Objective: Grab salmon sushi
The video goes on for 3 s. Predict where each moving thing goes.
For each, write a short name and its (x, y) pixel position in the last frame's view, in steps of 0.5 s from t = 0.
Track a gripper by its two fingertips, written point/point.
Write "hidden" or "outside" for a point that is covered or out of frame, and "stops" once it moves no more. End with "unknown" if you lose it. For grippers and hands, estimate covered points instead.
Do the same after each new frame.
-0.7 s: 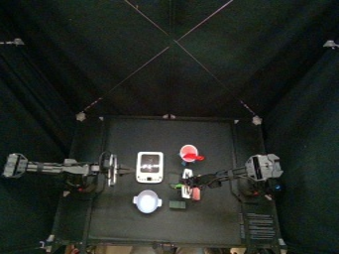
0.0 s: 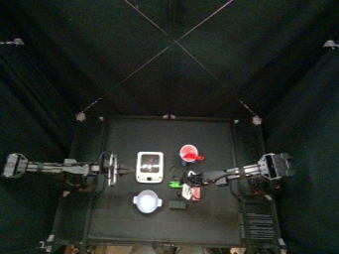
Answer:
robot's right gripper: (175, 195)/(179, 184) (182, 201)/(188, 193) (188, 195)/(197, 188) (189, 196)/(199, 191) stops

